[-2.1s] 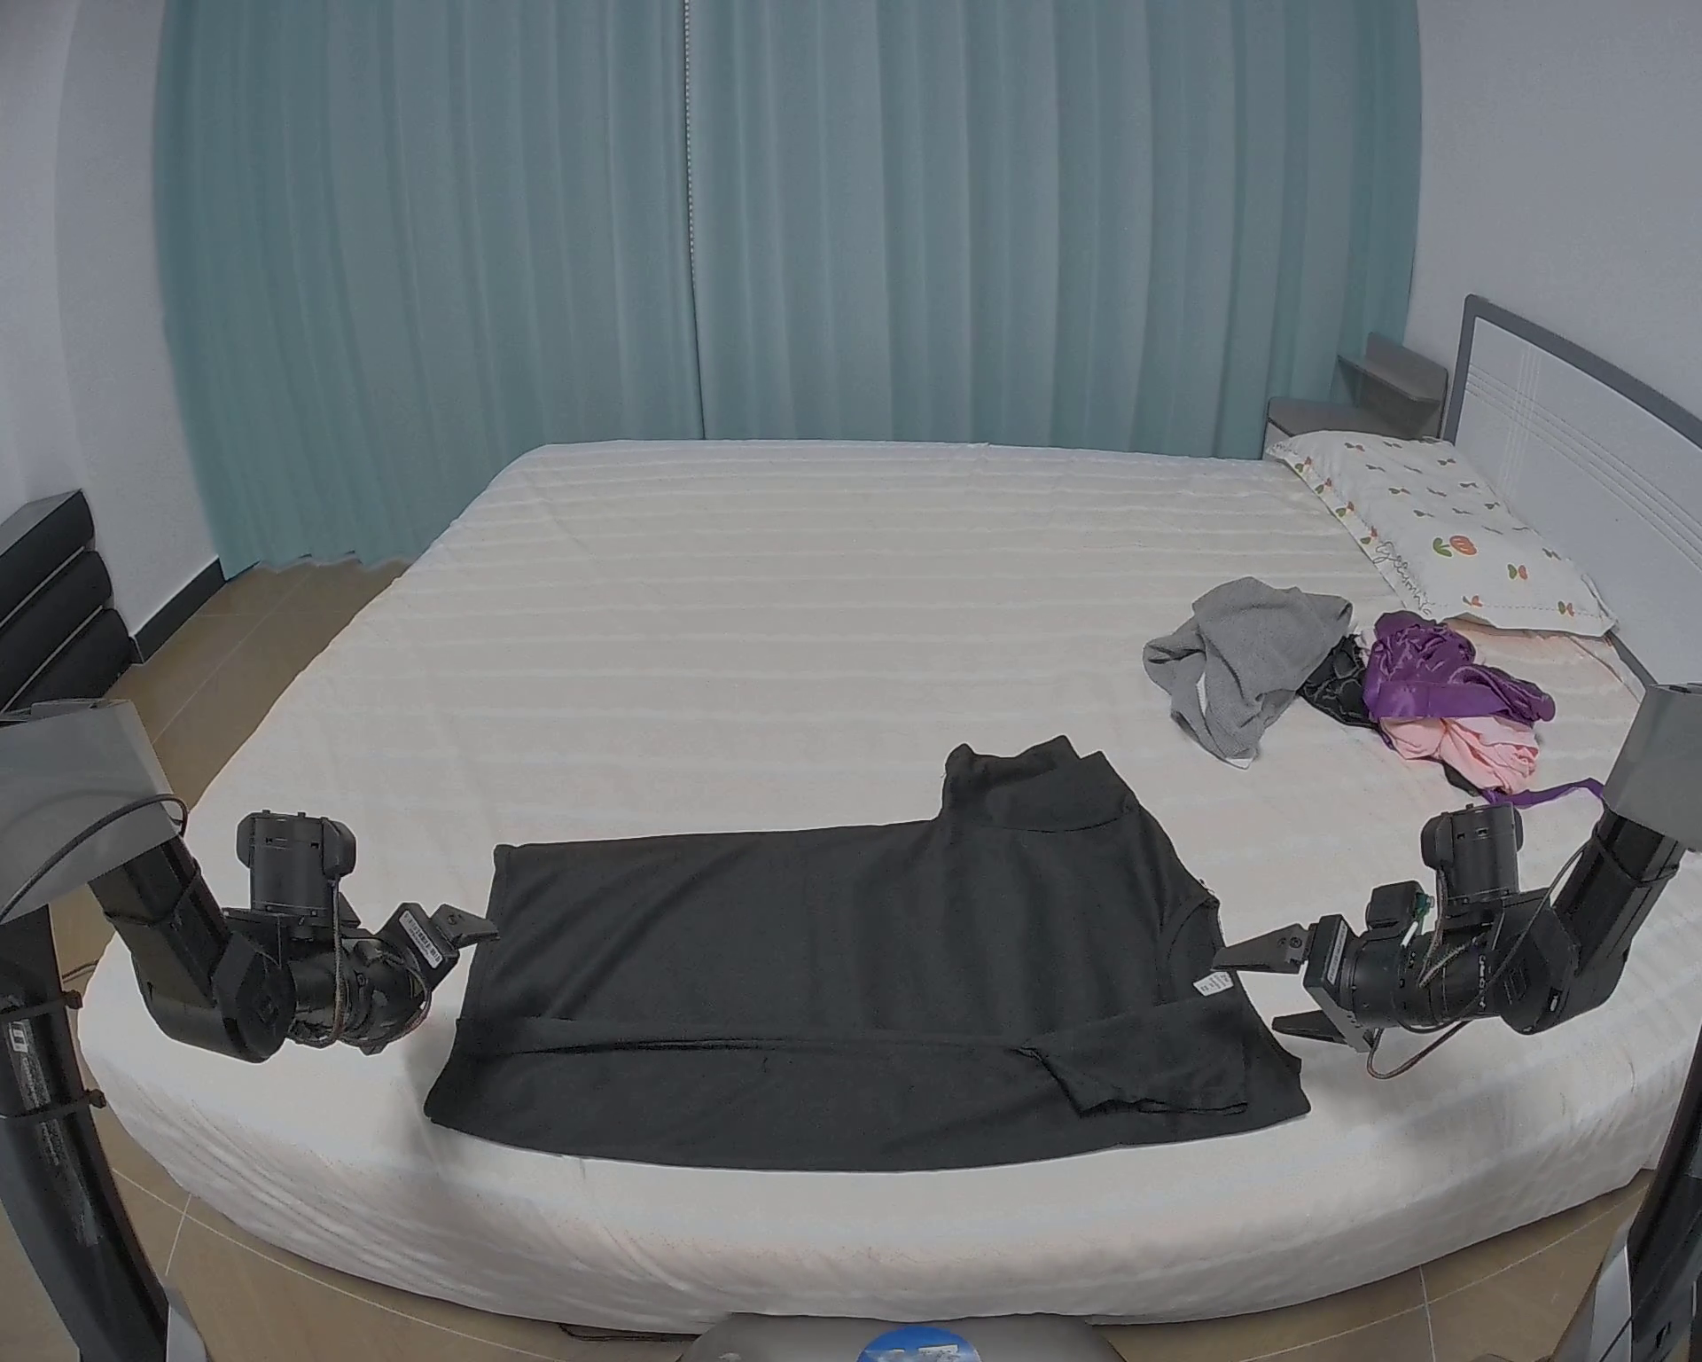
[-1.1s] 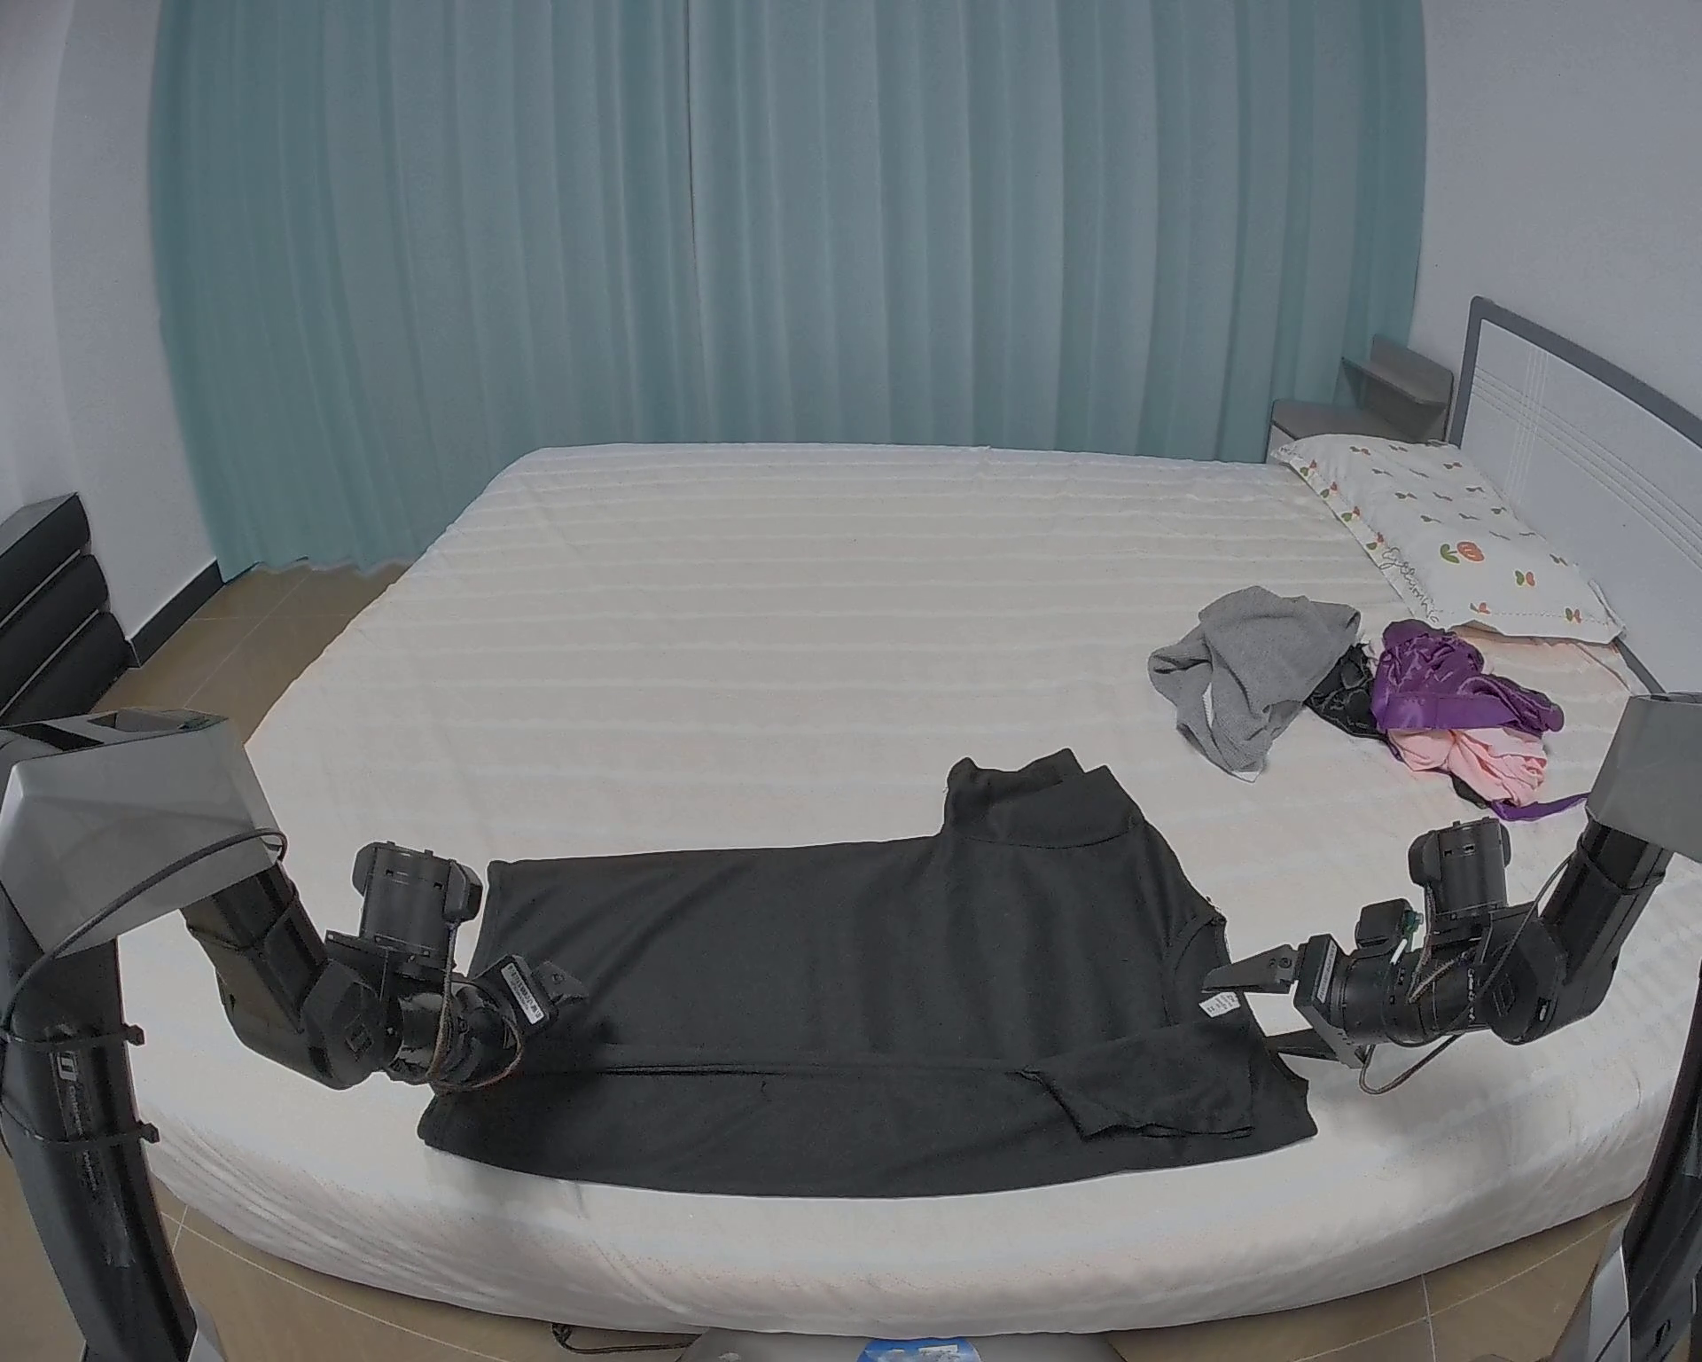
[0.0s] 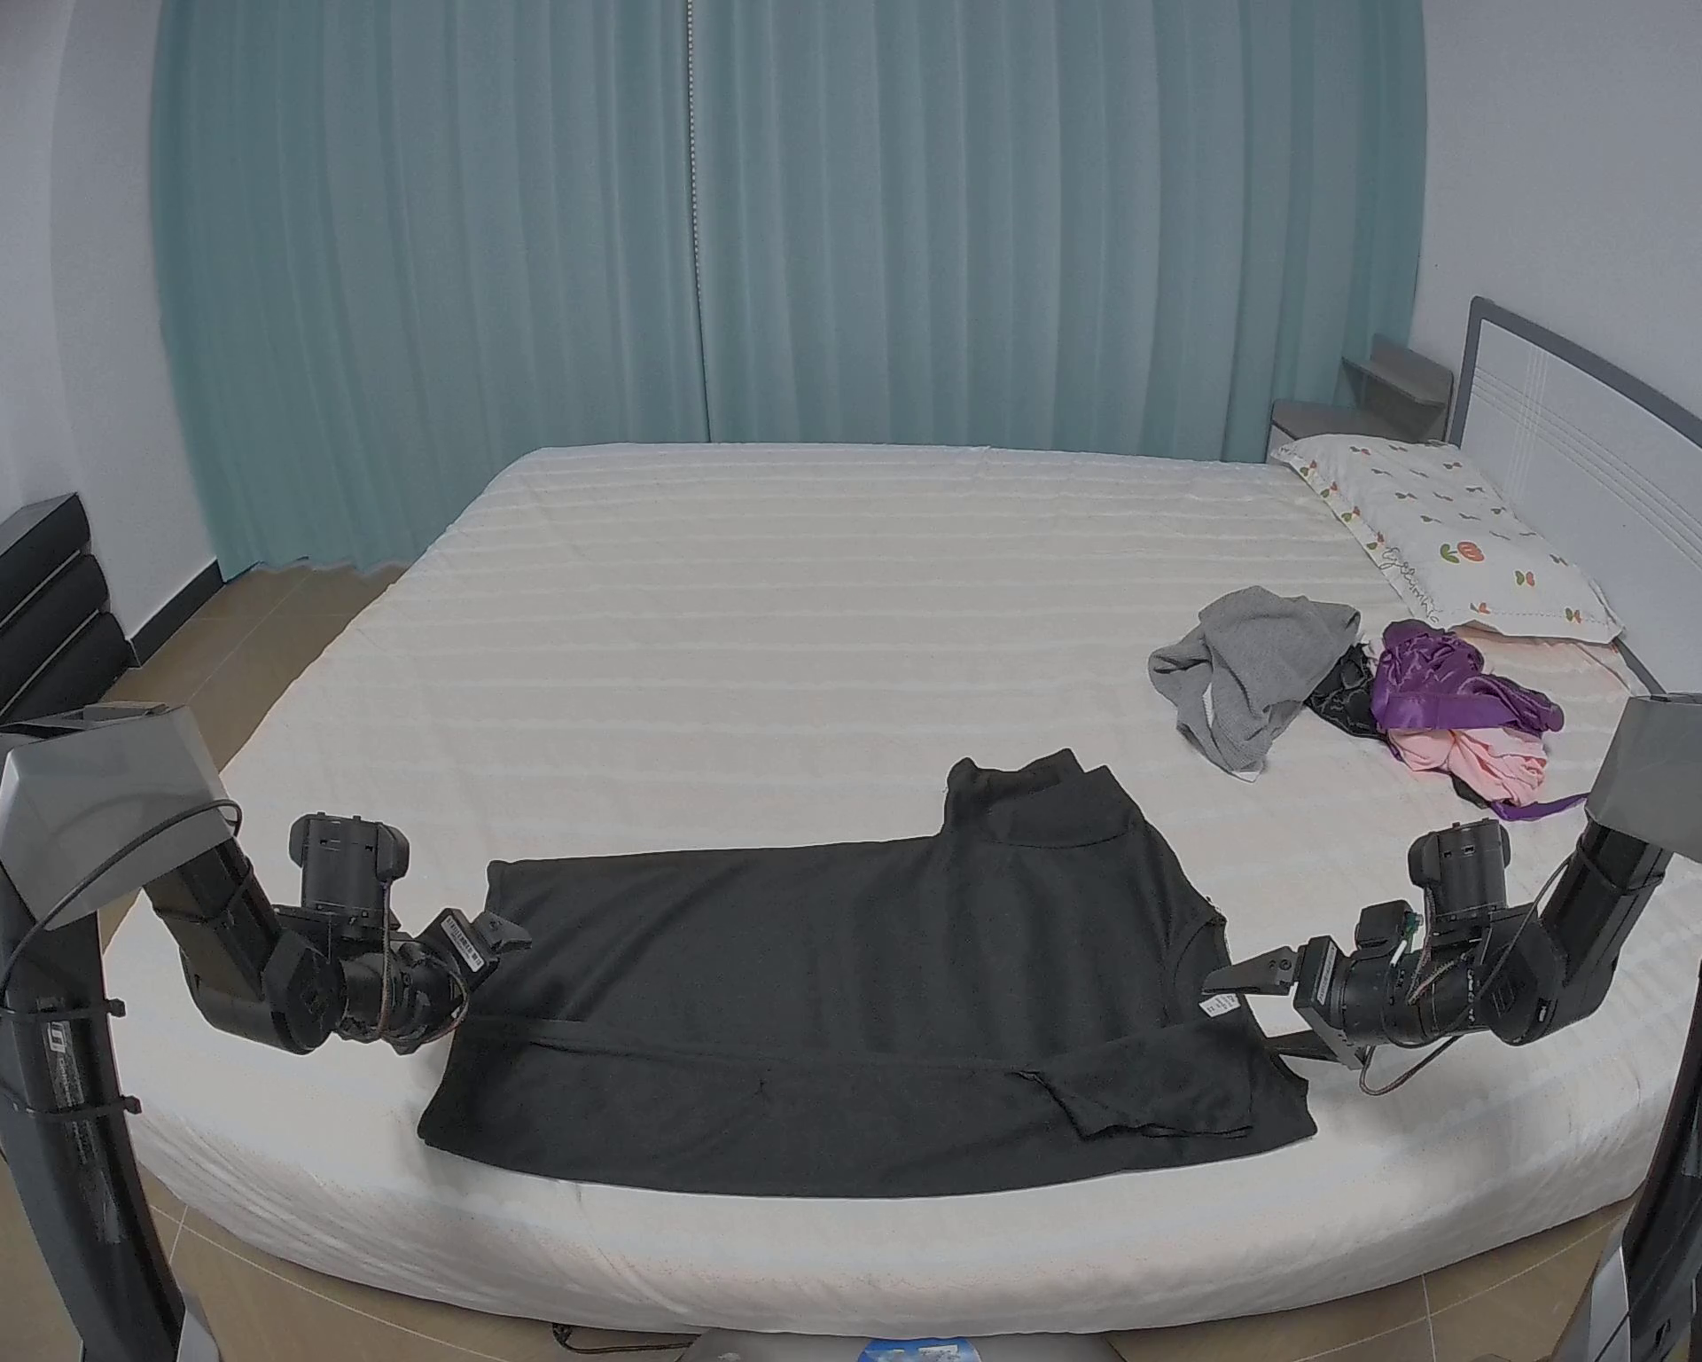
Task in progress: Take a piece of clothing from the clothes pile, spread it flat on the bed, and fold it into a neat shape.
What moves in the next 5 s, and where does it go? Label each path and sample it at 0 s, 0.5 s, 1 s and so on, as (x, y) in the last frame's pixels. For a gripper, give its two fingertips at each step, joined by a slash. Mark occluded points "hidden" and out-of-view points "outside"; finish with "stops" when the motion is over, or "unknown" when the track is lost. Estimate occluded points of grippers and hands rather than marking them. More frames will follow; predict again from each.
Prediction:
robot's left gripper: (451, 1016)/(525, 943) (452, 1031)/(527, 964) (487, 1005)/(492, 1001) (487, 1007)/(492, 1003) (487, 1009)/(492, 1005) (479, 1017)/(484, 1013) (447, 1017)/(451, 1013) (415, 1036)/(420, 1033) (385, 1050)/(391, 1047) (371, 1070)/(377, 1068) (384, 1074)/(390, 1072)
robot's right gripper: (1209, 987)/(1269, 1043) (1202, 987)/(1264, 1042) (1186, 976)/(1259, 1020) (1170, 1006)/(1244, 1022) (1213, 1024)/(1227, 1027) (1233, 1026)/(1237, 1027) (1259, 1018)/(1263, 1019) (1279, 1018)/(1282, 1019) (1303, 1013)/(1306, 1014) stops

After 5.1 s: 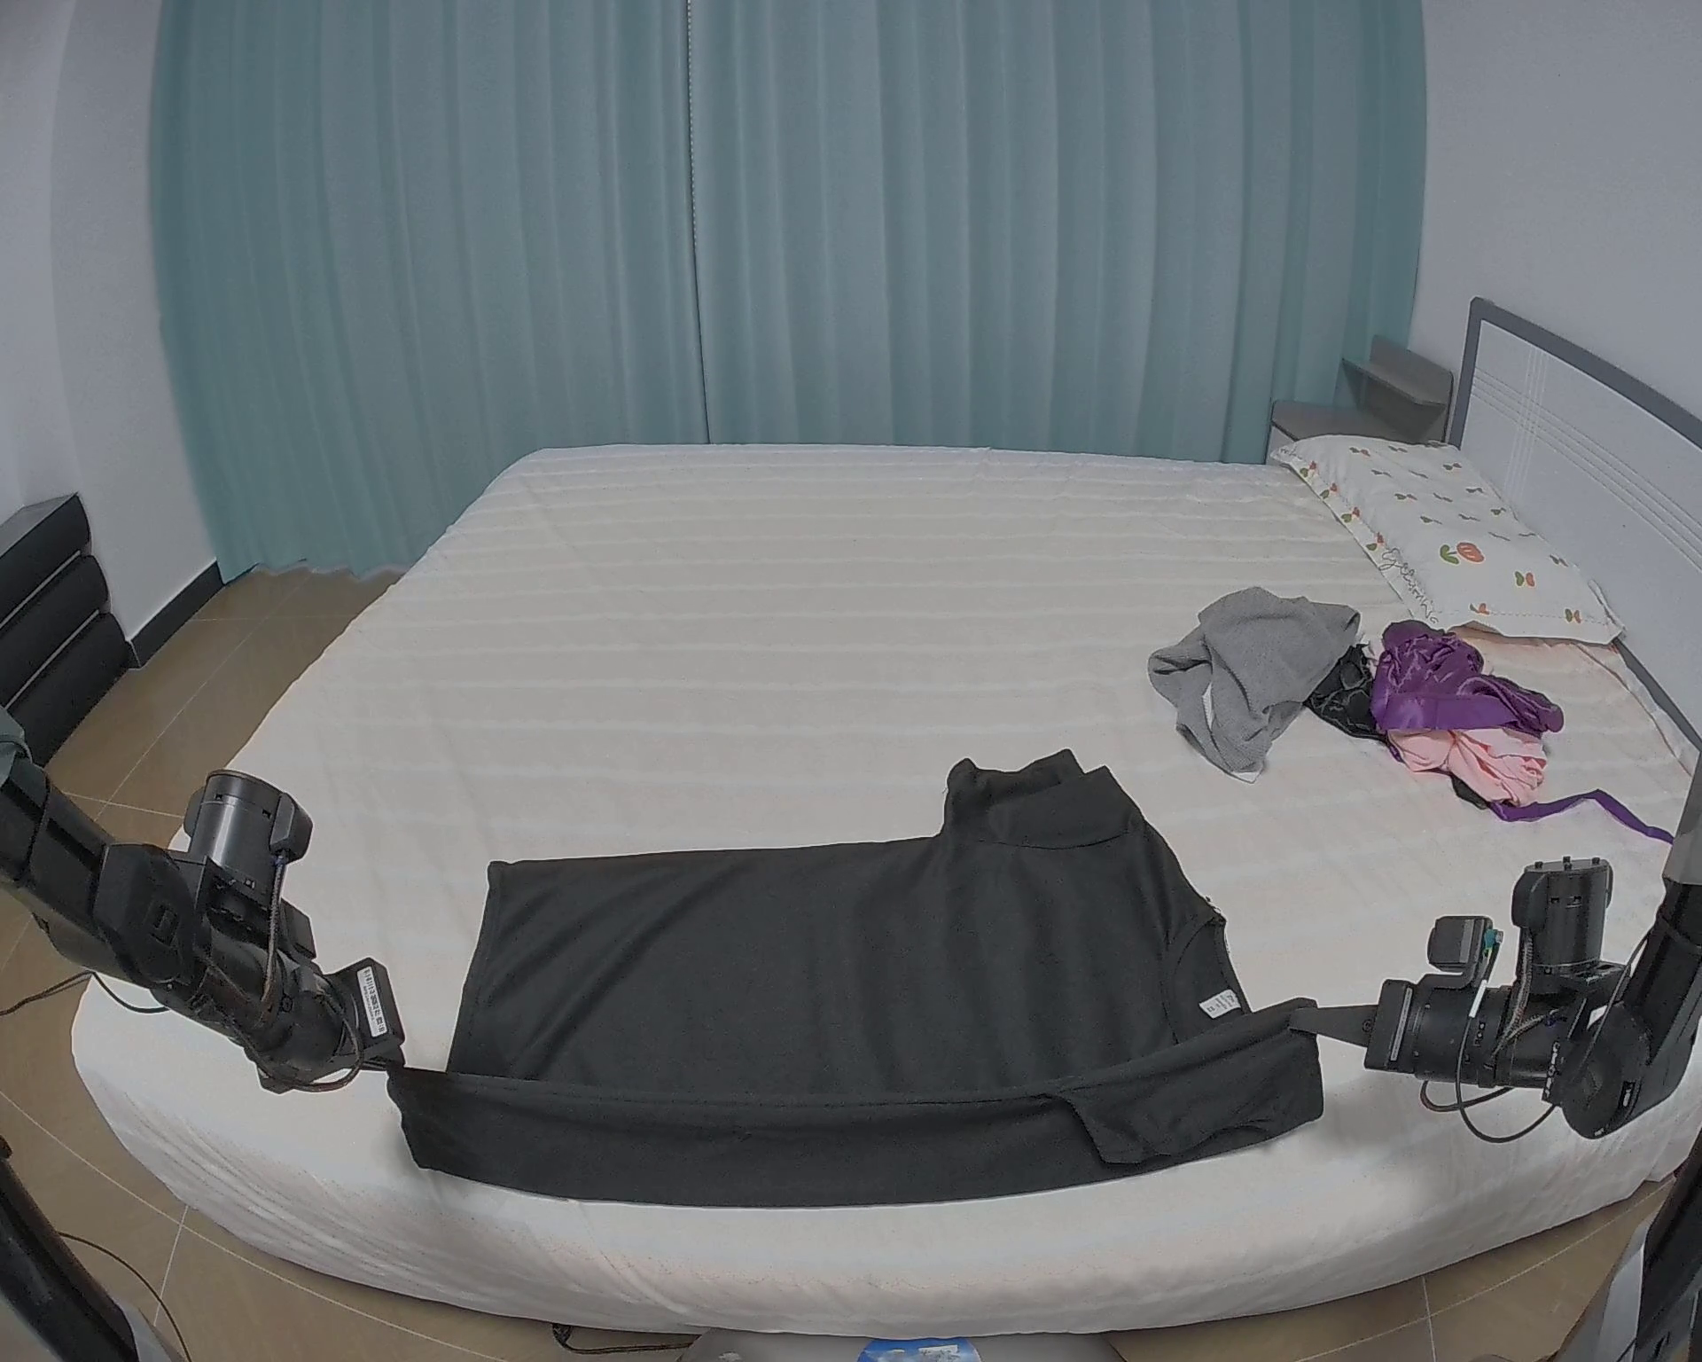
robot's left gripper: (391, 1065)/(397, 1062) (420, 1059)/(426, 1057) (441, 1040)/(446, 1036) (451, 1037)/(457, 1033) (461, 1032)/(467, 1028) (423, 1061)/(510, 1000) (413, 1025)/(487, 947) (421, 1017)/(492, 936) (453, 899)/(522, 824) (481, 894)/(551, 838) (468, 912)/(536, 854)
robot's right gripper: (1297, 1019)/(1300, 1019) (1274, 1006)/(1277, 1007) (1254, 991)/(1257, 992) (1245, 993)/(1248, 995) (1239, 993)/(1242, 995) (1211, 972)/(1264, 1011) (1233, 945)/(1274, 1004) (1231, 947)/(1271, 1005) stops

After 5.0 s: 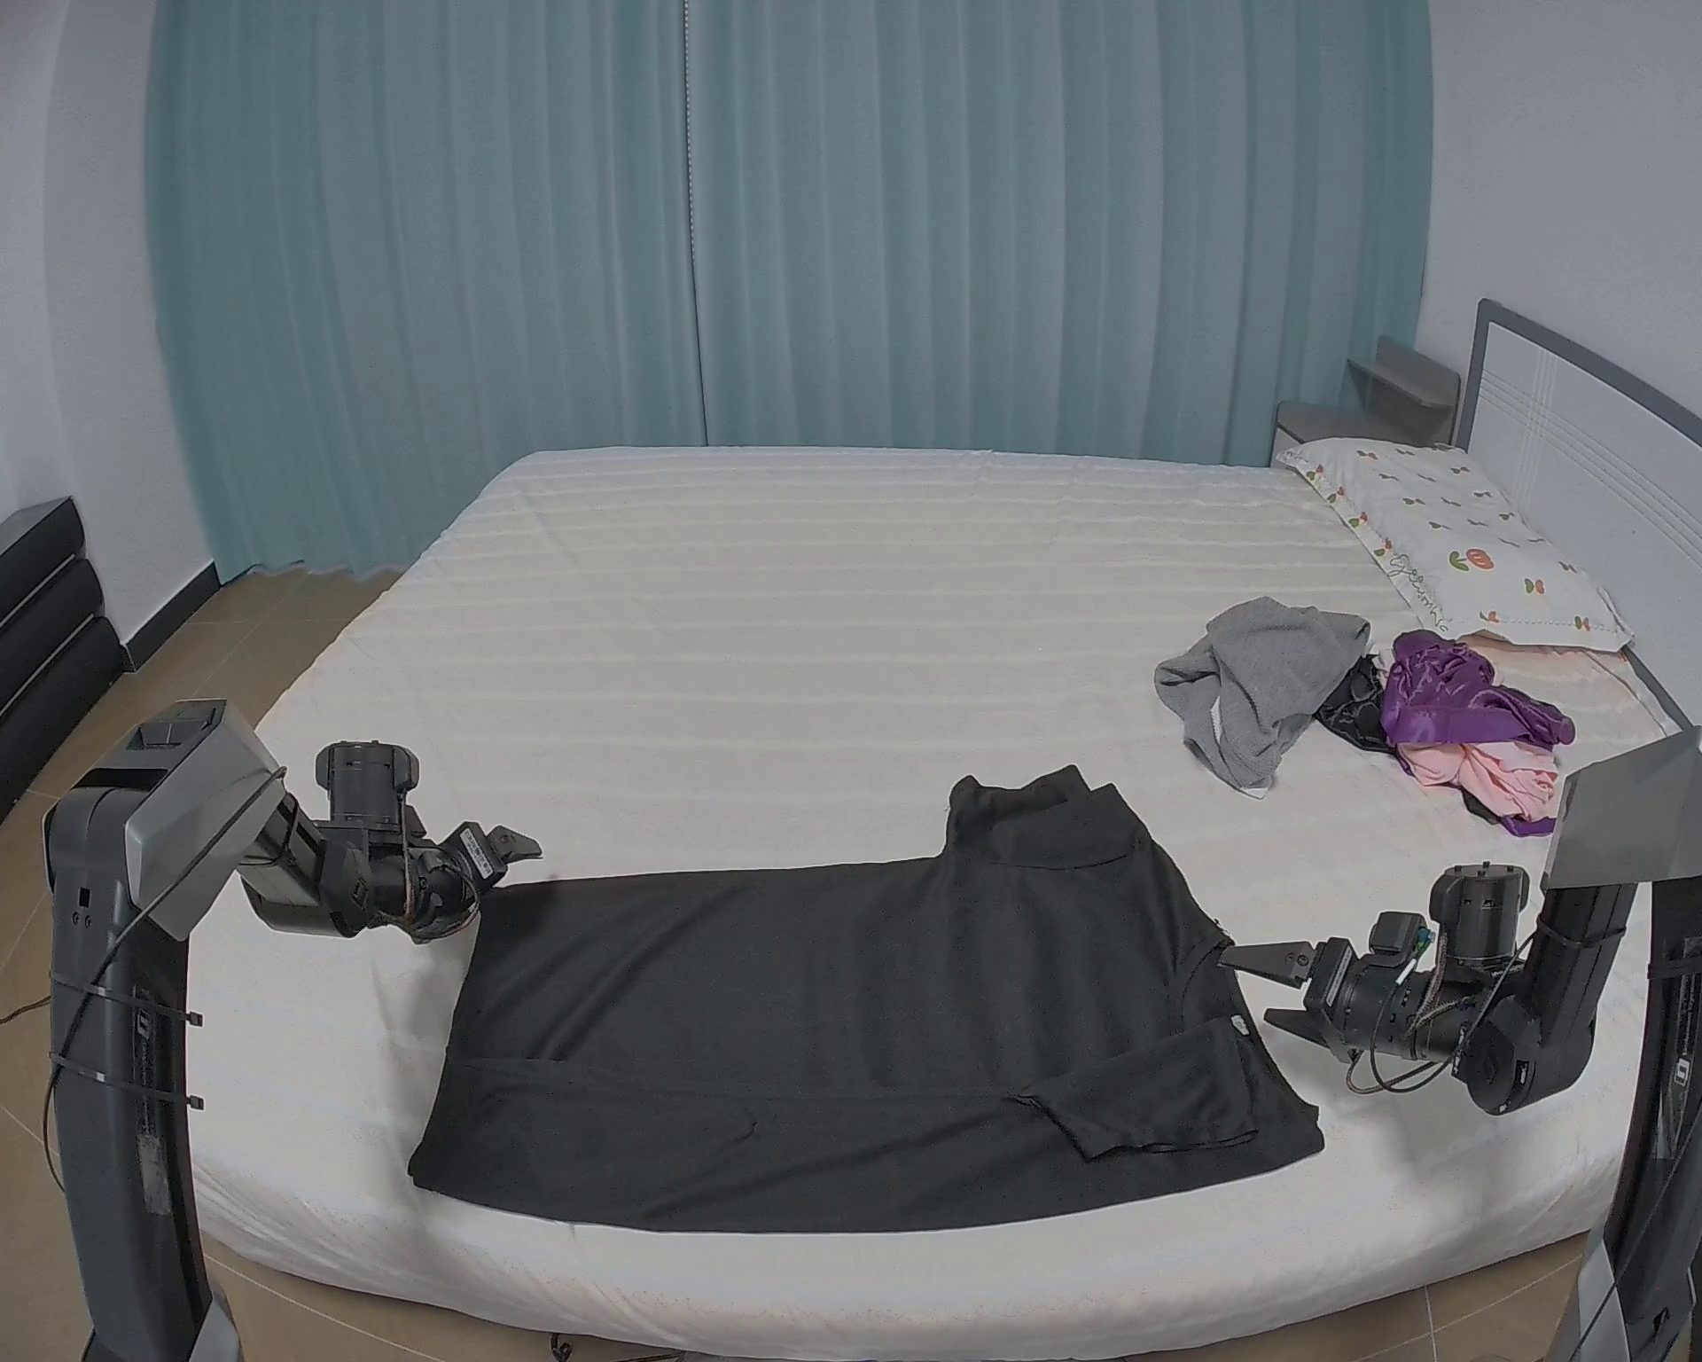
robot's left gripper: (468, 912)/(536, 854) (497, 880)/(507, 871) (476, 861)/(479, 857) (473, 860)/(477, 856) (466, 895)/(532, 833) (482, 898)/(547, 838) (506, 882)/(516, 874) (489, 871)/(493, 867) stops
robot's right gripper: (1226, 958)/(1269, 1014) (1227, 959)/(1269, 1015) (1226, 960)/(1269, 1016) (1226, 961)/(1269, 1016) (1225, 967)/(1270, 1020) (1225, 968)/(1269, 1021) (1225, 968)/(1269, 1020) (1196, 922)/(1253, 971) (1128, 808)/(1199, 853) (1089, 789)/(1163, 823) (1123, 819)/(1128, 822)

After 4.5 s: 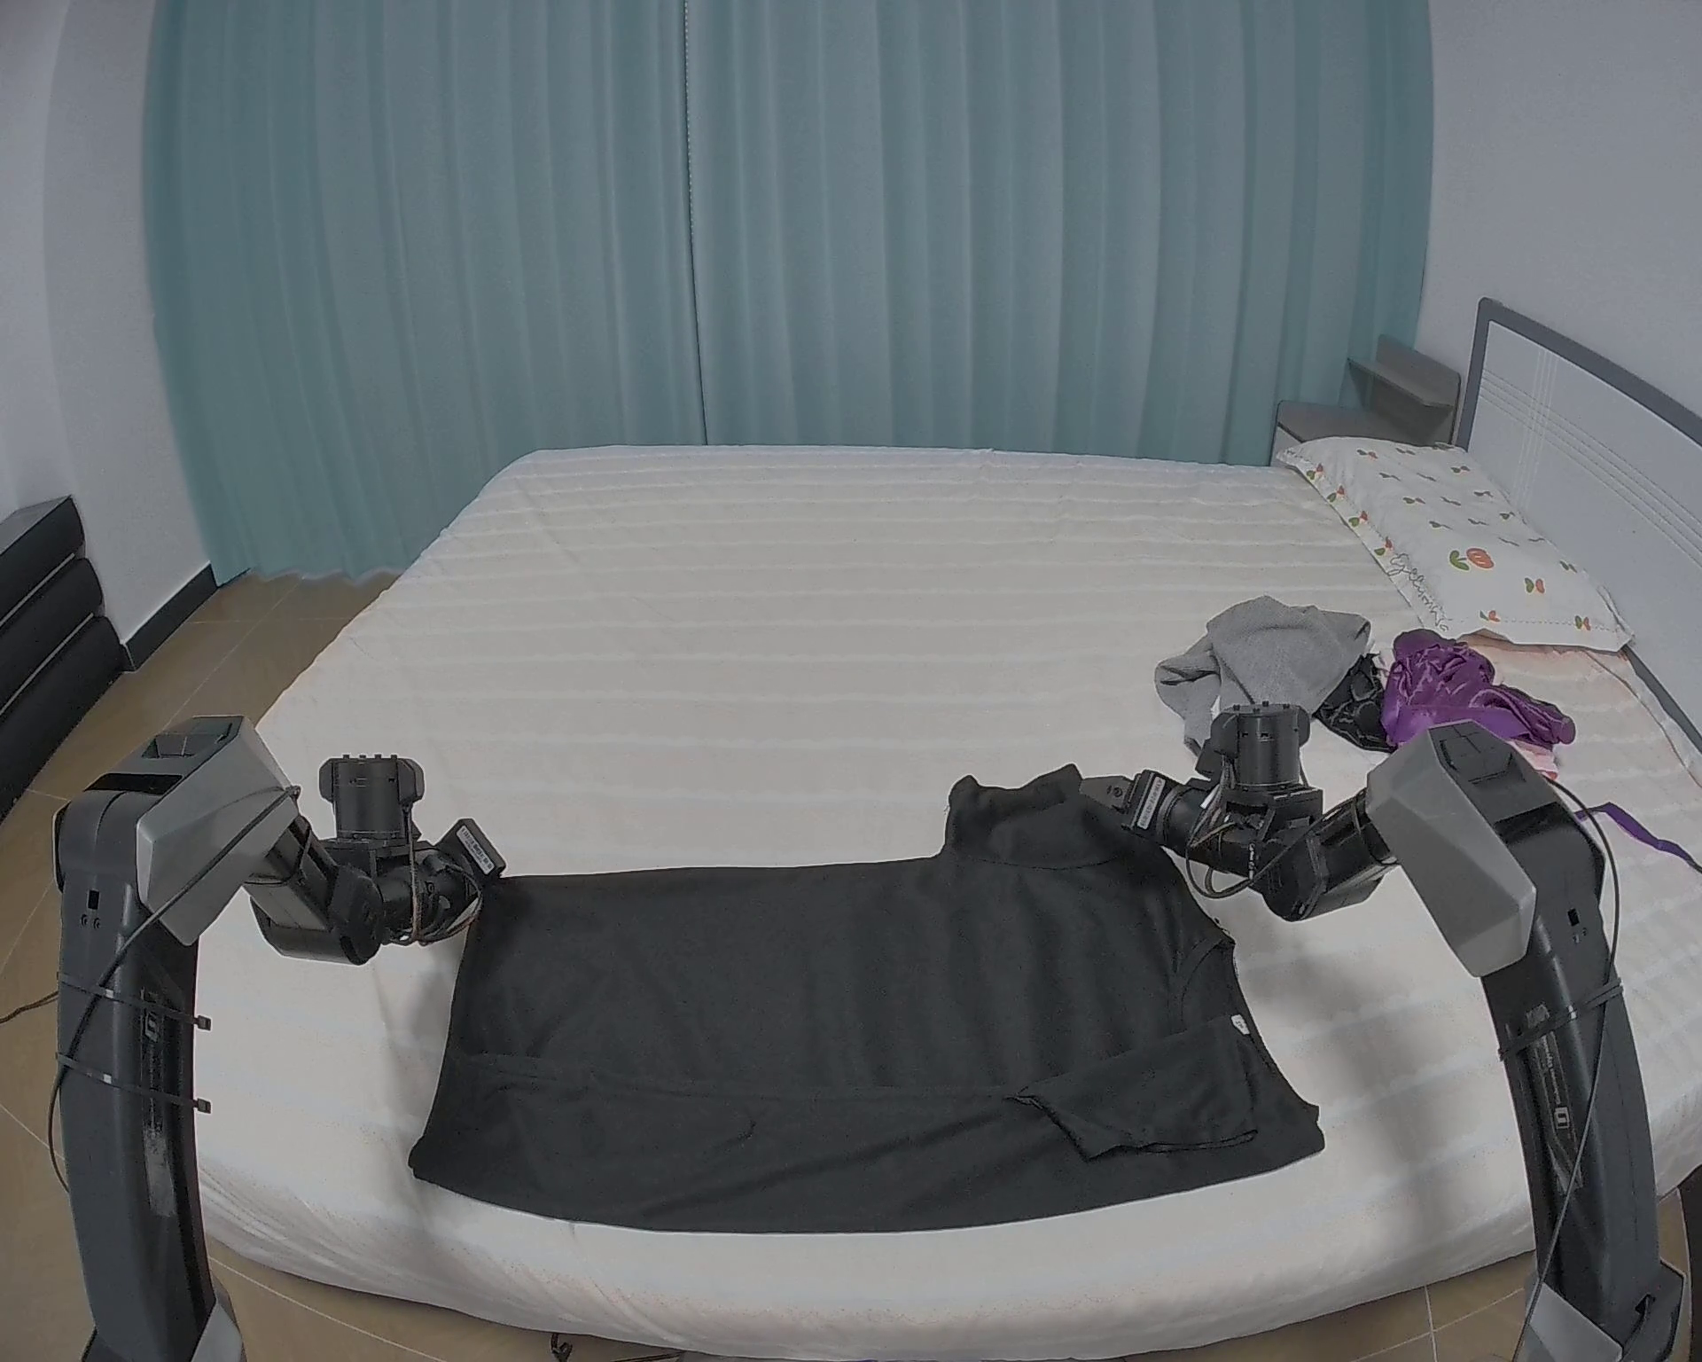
black T-shirt: (880, 1030) (880, 1030) (880, 1028) (874, 1020) (869, 1011) (867, 1006) (862, 1030) (856, 1037) (859, 1027) (862, 1051) (866, 1076)
robot's left gripper: (491, 875)/(495, 871) (492, 876)/(496, 872) (490, 863)/(494, 859) (485, 854)/(488, 850) (472, 827)/(476, 823) (467, 819)/(471, 814) (466, 846)/(471, 842) (464, 841)/(468, 836) (467, 837)/(471, 833) (457, 887)/(462, 883) (448, 937)/(452, 933)
robot's right gripper: (1089, 789)/(1163, 823) (1123, 819)/(1128, 822) (1138, 807)/(1142, 809) (1154, 791)/(1158, 793) (1169, 770)/(1172, 772) (1185, 755)/(1189, 758) (1181, 827)/(1184, 829) (1205, 836)/(1208, 838) (1216, 820)/(1219, 823) (1229, 873)/(1232, 876) (1246, 955)/(1249, 957)

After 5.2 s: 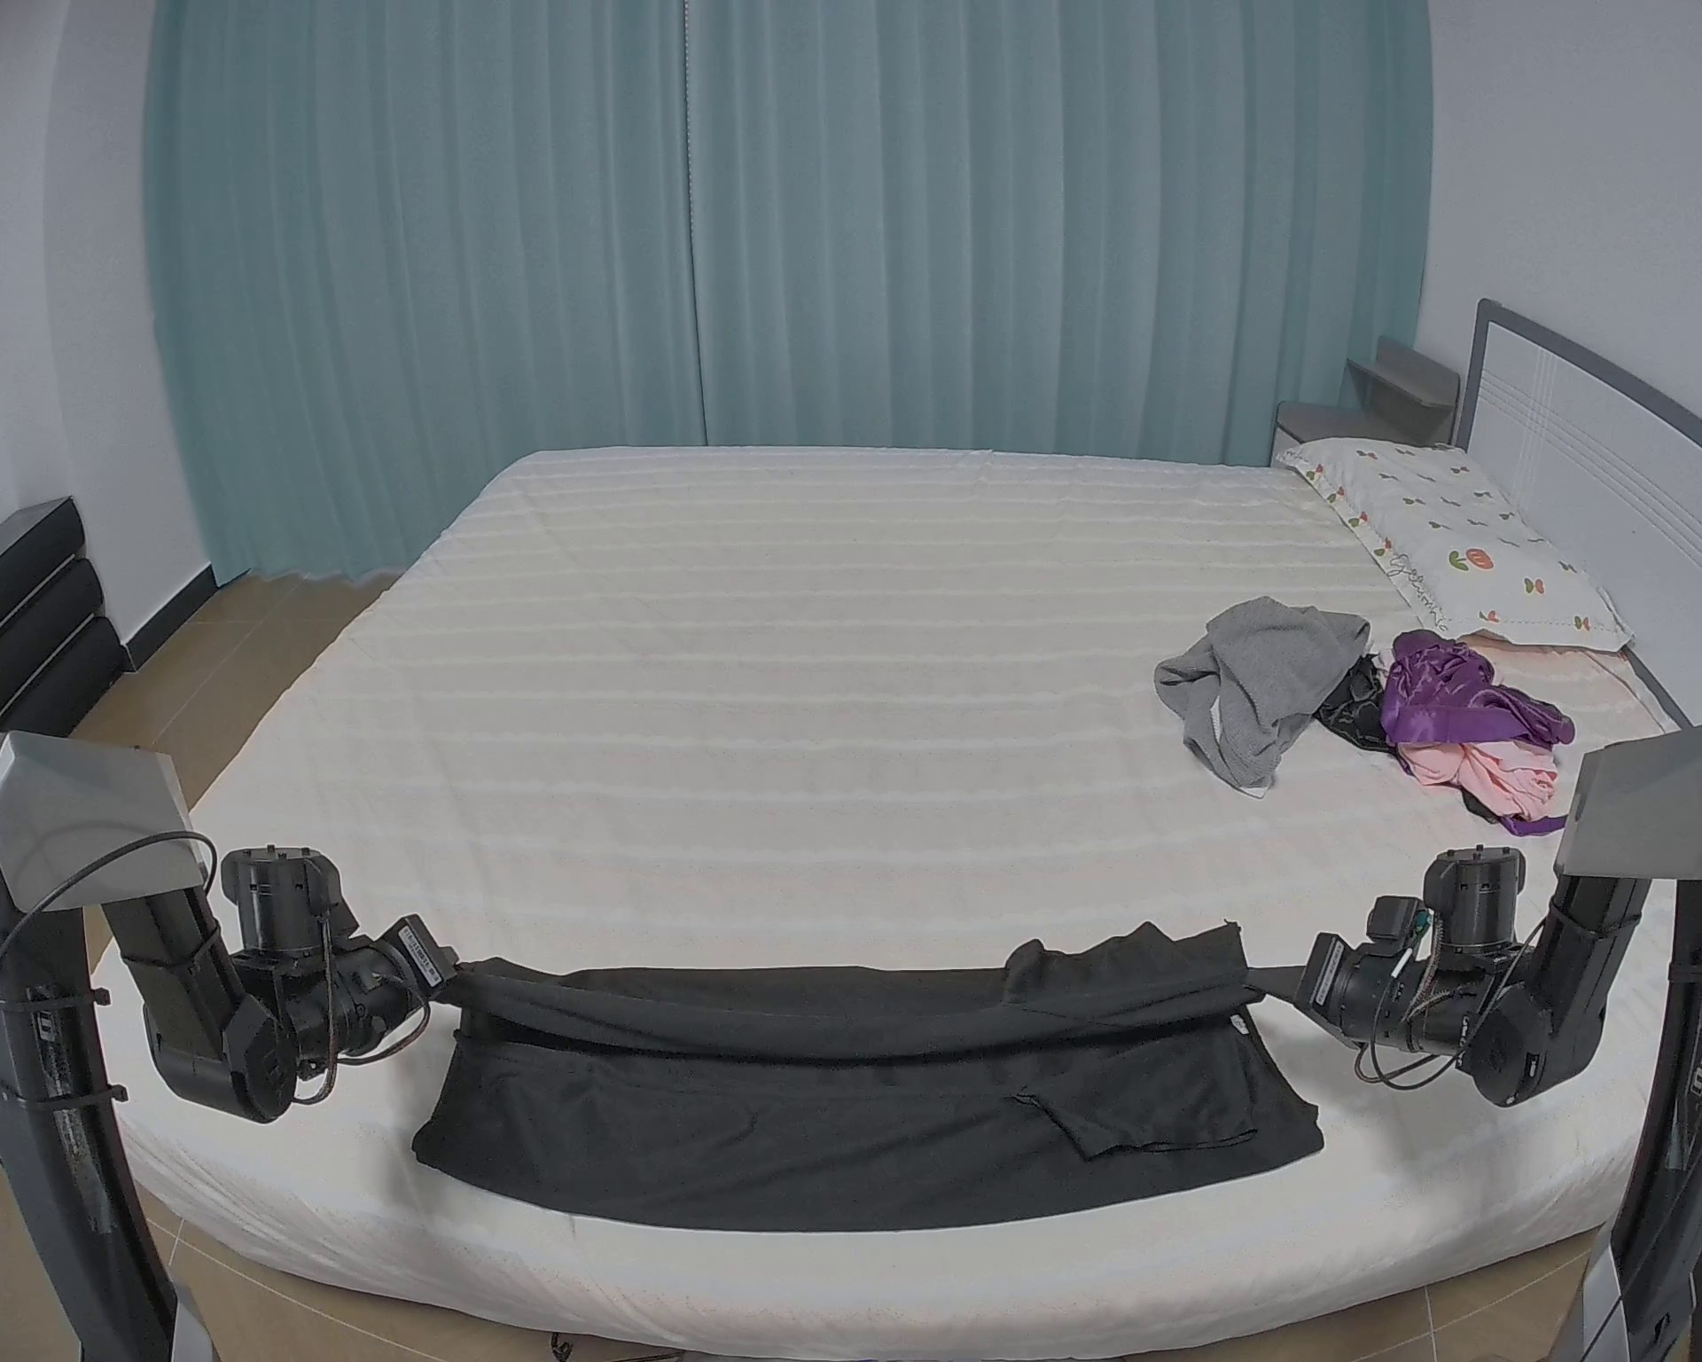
robot's left gripper: (448, 960)/(452, 957) (446, 1017)/(463, 1006) (414, 1007)/(490, 952) (435, 972)/(509, 921) (470, 965)/(481, 959) (449, 947)/(453, 944) (452, 949)/(455, 945) (452, 951)/(456, 948) (447, 955)/(461, 944) (413, 1006)/(476, 940) (417, 1023)/(483, 953)
robot's right gripper: (1253, 977)/(1257, 979) (1252, 1018)/(1259, 1022) (1233, 965)/(1290, 1008) (1231, 933)/(1285, 981) (1228, 930)/(1282, 979) (1218, 917)/(1272, 966) (1213, 929)/(1250, 961) (1243, 927)/(1246, 930) (1223, 910)/(1265, 951) (1228, 909)/(1276, 977) (1235, 911)/(1281, 985)

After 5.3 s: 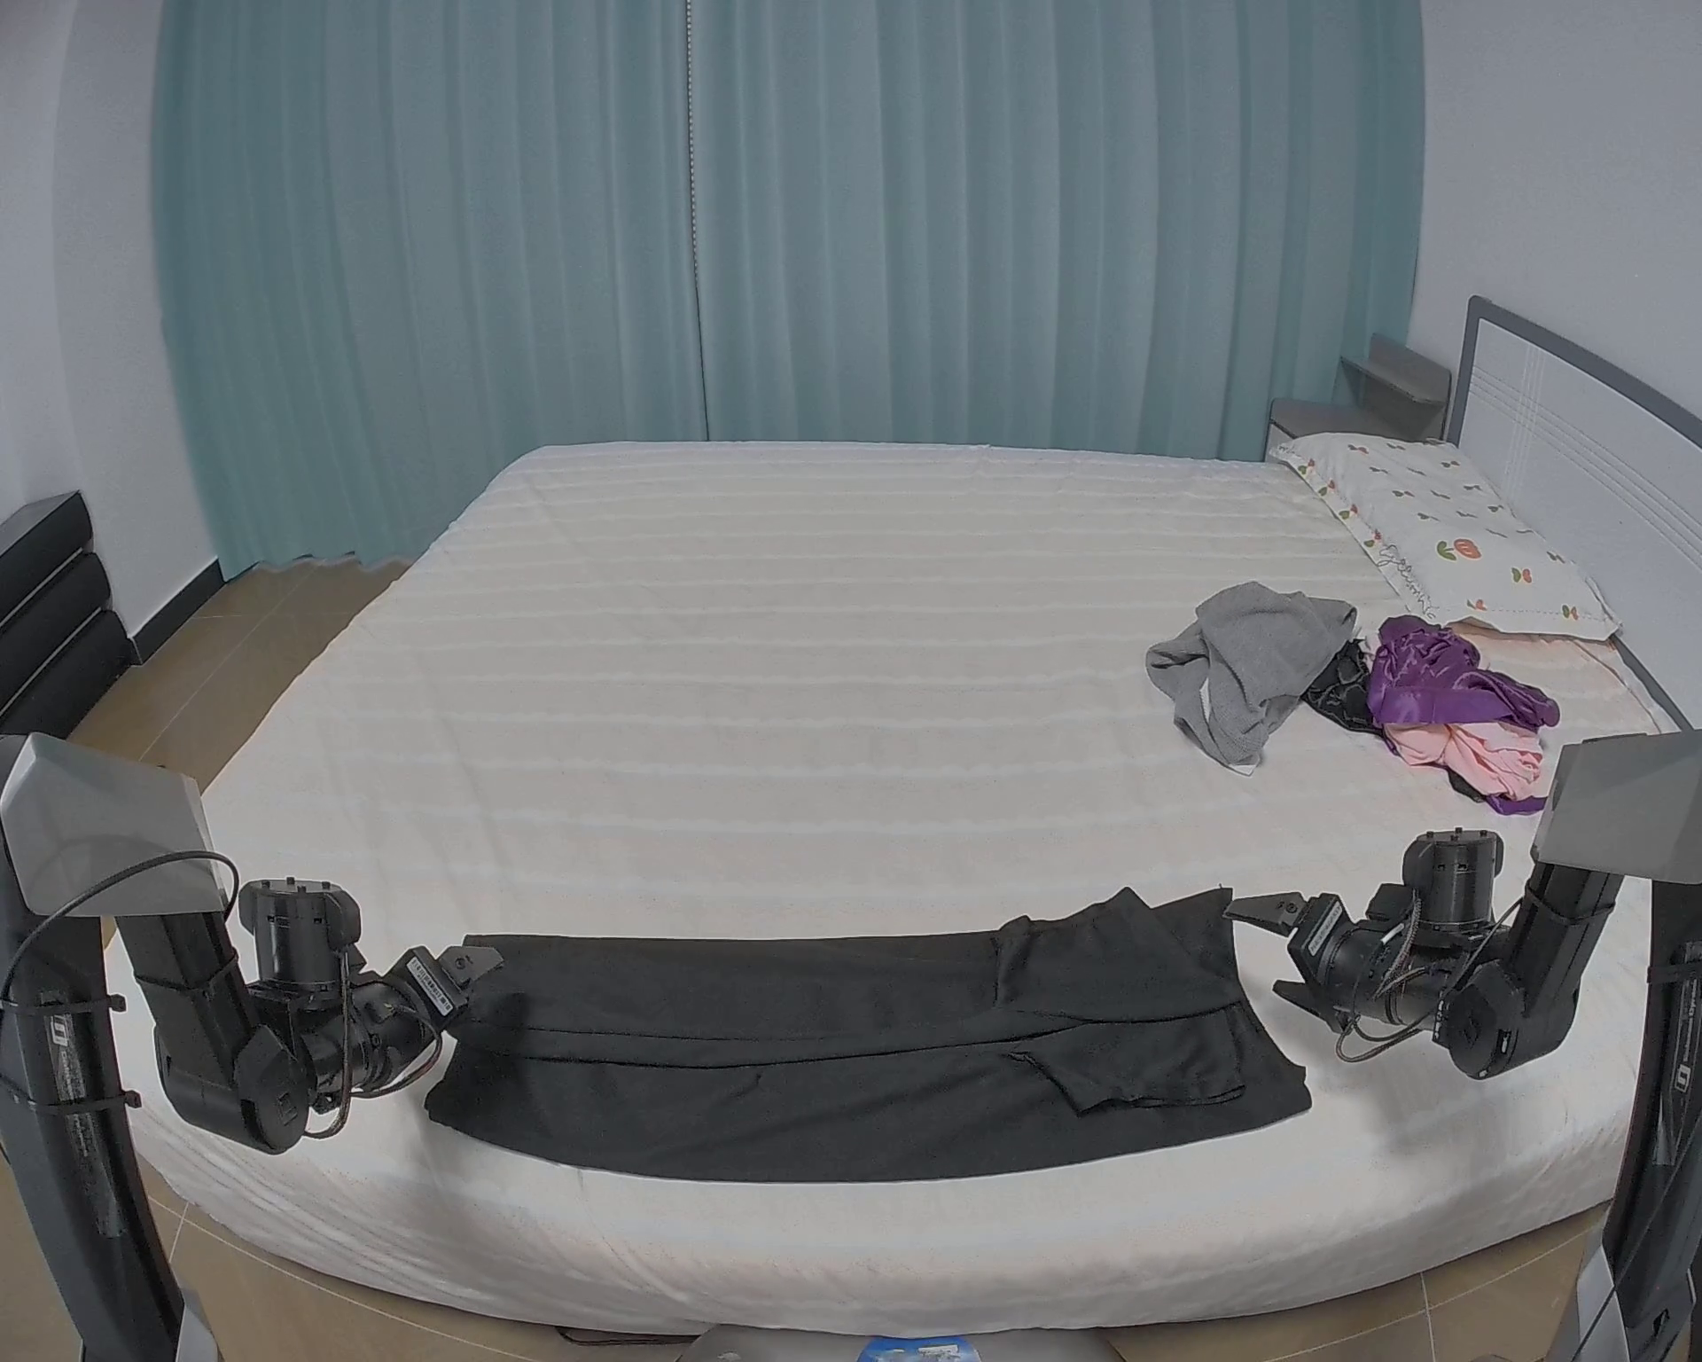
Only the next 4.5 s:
black T-shirt: (872, 1043) (872, 1035) (872, 1035) (872, 1035) (872, 1035) (867, 1015) (860, 991) (858, 985) (862, 1008) (851, 966)
robot's left gripper: (424, 1030)/(494, 962) (438, 1024)/(513, 958) (464, 987)/(468, 983) (461, 959)/(465, 955) (462, 952)/(467, 948) (463, 951)/(467, 946) (461, 890)/(465, 887) (450, 804)/(454, 800) (451, 858)/(455, 855) (454, 767)/(458, 763)
robot's right gripper: (1233, 911)/(1279, 985) (1232, 912)/(1278, 985) (1233, 901)/(1286, 975) (1175, 920)/(1244, 994) (1164, 931)/(1233, 999) (1202, 968)/(1206, 972) (1201, 898)/(1204, 902) (1188, 798)/(1192, 802) (1190, 857)/(1194, 861) (1183, 776)/(1186, 780)

